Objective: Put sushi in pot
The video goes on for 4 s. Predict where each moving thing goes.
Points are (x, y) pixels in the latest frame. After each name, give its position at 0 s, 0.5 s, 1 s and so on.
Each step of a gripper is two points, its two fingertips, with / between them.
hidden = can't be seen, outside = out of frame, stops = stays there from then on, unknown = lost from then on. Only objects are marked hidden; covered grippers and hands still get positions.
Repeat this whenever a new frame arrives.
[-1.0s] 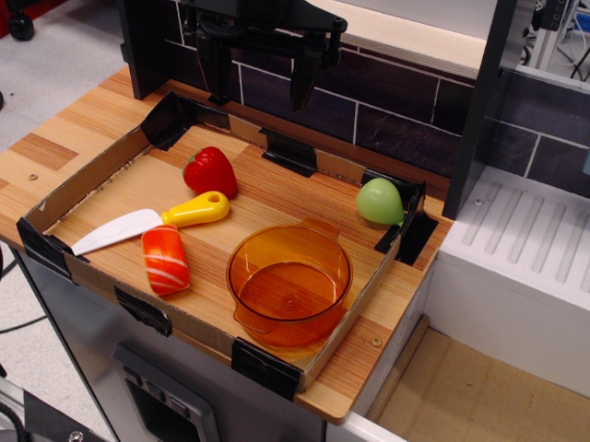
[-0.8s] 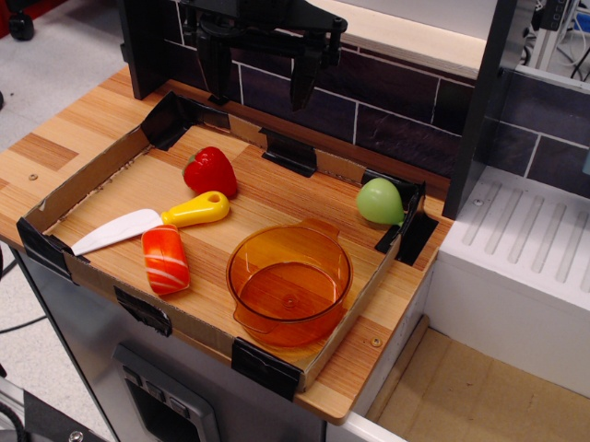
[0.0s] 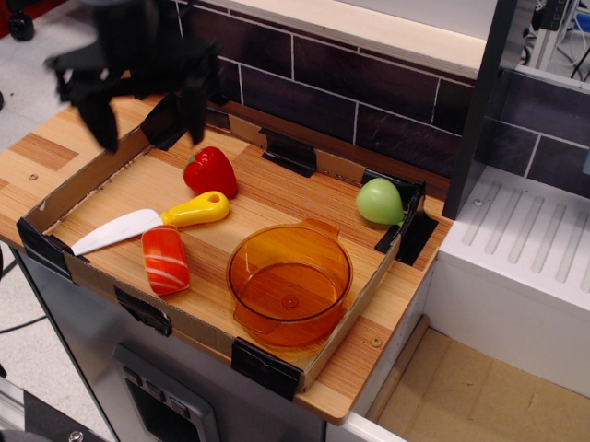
orange salmon sushi: (166, 260) (166, 260) (166, 260) (167, 235) (169, 211) (261, 214) (283, 252) (289, 270) (280, 281)
black robot gripper: (111, 151)/(197, 143) (111, 219)/(192, 209) (120, 262)/(198, 252) (130, 240)/(199, 232) (139, 218)/(199, 212) (228, 224)/(291, 217) (252, 257)/(312, 253) (244, 267)/(318, 266) (238, 247)/(324, 244)

